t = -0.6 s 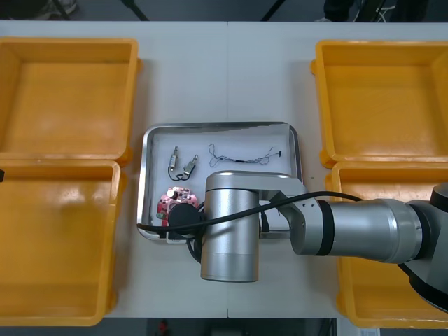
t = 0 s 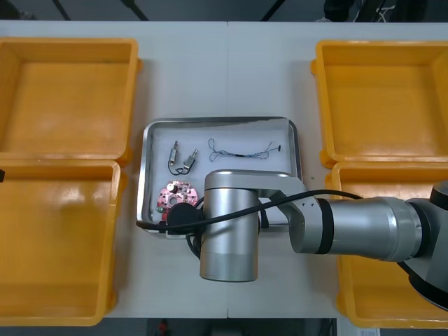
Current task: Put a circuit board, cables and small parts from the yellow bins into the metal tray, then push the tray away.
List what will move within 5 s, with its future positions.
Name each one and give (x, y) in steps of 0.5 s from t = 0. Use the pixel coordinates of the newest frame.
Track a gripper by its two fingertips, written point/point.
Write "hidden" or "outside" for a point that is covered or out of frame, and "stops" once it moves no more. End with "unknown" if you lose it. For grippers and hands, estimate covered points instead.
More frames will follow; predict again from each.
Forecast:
metal tray: (220, 174) (219, 147) (217, 119) (221, 97) (221, 80) (222, 70) (226, 63) stops
red circuit board: (177, 200) (176, 172) (175, 143) (179, 121) (181, 104) (183, 94) (187, 86) stops
short cable with metal plugs: (182, 159) (182, 134) (182, 108) (185, 88) (186, 72) (187, 62) (192, 55) stops
thin blue cable: (243, 152) (242, 128) (241, 103) (242, 82) (242, 67) (243, 57) (246, 49) stops
multicoloured wire bundle: hidden hidden (241, 122) (244, 110) (244, 93) (245, 83) (247, 76) (249, 74) (249, 74) hidden hidden
robot's right gripper: (222, 233)/(222, 225) (226, 196)/(226, 190) (223, 168)/(223, 162) (221, 142)/(221, 136) (221, 125)/(221, 120) (224, 110)/(224, 106) (227, 102)/(227, 98) (230, 108)/(231, 88) (219, 111)/(225, 89) (247, 138)/(261, 115) (306, 123)/(330, 105)

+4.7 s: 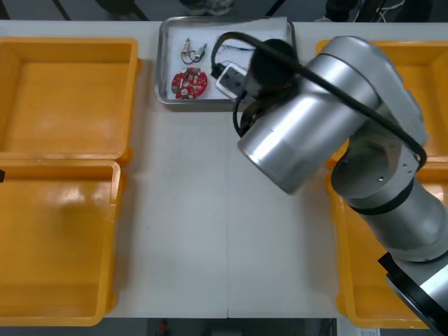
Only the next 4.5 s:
robot's right gripper: (262, 130)/(279, 108) (337, 126)/(363, 112) (400, 153)/(428, 147) (435, 195)/outside (425, 212)/outside (429, 217)/outside (435, 216)/outside stops

